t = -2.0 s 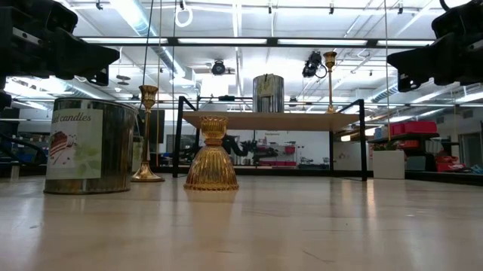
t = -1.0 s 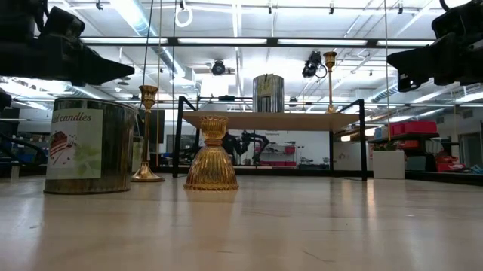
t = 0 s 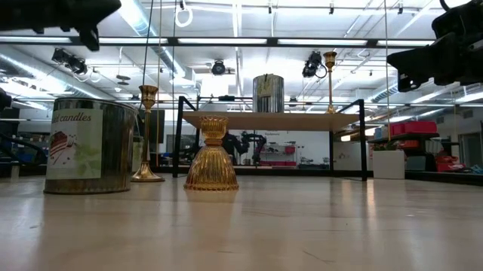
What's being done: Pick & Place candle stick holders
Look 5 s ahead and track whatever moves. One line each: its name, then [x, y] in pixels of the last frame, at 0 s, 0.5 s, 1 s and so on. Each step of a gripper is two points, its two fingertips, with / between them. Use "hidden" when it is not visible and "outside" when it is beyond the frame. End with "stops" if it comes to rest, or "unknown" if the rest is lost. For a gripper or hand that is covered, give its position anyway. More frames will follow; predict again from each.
silver candle tin: [269, 94] [269, 94] [269, 94] [269, 94] [269, 94] [269, 94] [269, 94] [269, 94] [267, 95] [261, 96] [254, 96]
robot's left gripper: [122, 3]/[121, 2] outside outside [214, 2]/[214, 1] [234, 8]/[234, 7] [256, 28]/[256, 27] [265, 57]/[265, 57] [263, 71]/[263, 71] [256, 79]/[257, 79] [249, 85]/[249, 85] [241, 79]/[241, 79]

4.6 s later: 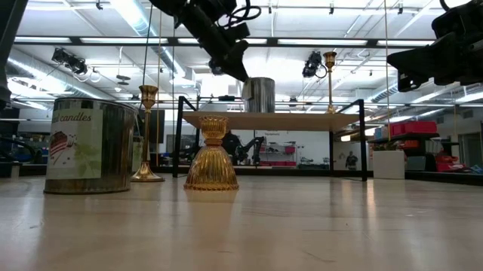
silver candle tin: [260, 96] [253, 96] [248, 96] [247, 96] [240, 98] [229, 99] [219, 101] [213, 101] [213, 101] [222, 102] [236, 104]
robot's left gripper: [246, 85]/[247, 85] [241, 79]/[241, 79] [248, 73]/[248, 73] [238, 82]/[238, 82] [231, 86]/[231, 86] [220, 91]/[220, 91] [211, 94]/[211, 94] [204, 96]/[204, 96] [200, 96]/[201, 97] [200, 95]/[201, 95] [205, 88]/[206, 88]

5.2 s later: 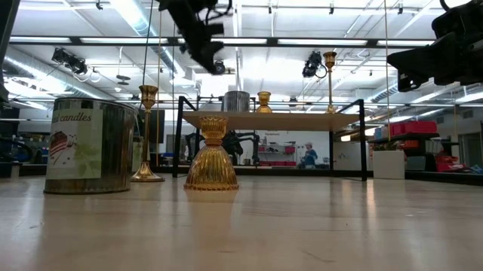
robot's left gripper: [216, 72]/[217, 72] [232, 60]/[232, 60] [242, 67]/[242, 67] [240, 72]/[241, 71] [228, 78]/[239, 74] [226, 81]/[240, 77] [230, 93]/[244, 89] [234, 97]/[249, 92] [233, 98]/[248, 93] [233, 99]/[246, 95] [235, 99]/[245, 96]

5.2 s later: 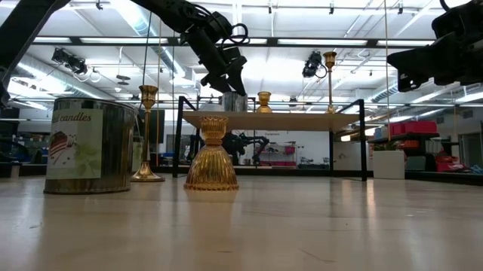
silver candle tin: [235, 104] [231, 102] [225, 101] [218, 102] [213, 103] stops
robot's left gripper: [235, 99]/[245, 96] [232, 100]/[241, 98] [224, 104]/[233, 101] [214, 104]/[223, 104] [210, 104]/[219, 105] [208, 104]/[217, 105] [208, 101]/[220, 103] [204, 83]/[217, 83] [192, 74]/[203, 73] [179, 62]/[189, 58] [175, 64]/[185, 57]

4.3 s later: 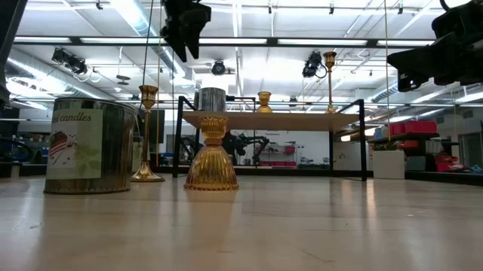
robot's left gripper: [185, 63]/[196, 59] [175, 62]/[184, 58] [165, 71]/[176, 63] [137, 87]/[149, 81] [121, 113]/[129, 112] [124, 118]/[134, 117] [128, 130]/[138, 129] [124, 137]/[134, 137] [124, 139]/[133, 139] [123, 143]/[133, 143] [123, 146]/[133, 146]

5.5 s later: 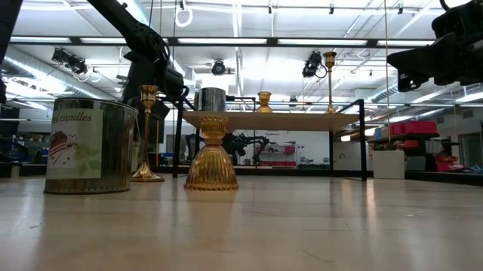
silver candle tin: [128, 152] [125, 138] [125, 106] [159, 76] [176, 67] [193, 57] [203, 75] [209, 88] [208, 92] stops
robot's left gripper: [118, 145]/[126, 144] [115, 131]/[124, 129] [127, 101]/[135, 96] [154, 72]/[164, 63] [165, 65]/[172, 53] [188, 56]/[196, 42] [203, 74]/[208, 67] [206, 78]/[209, 74] [207, 86]/[209, 83] stops

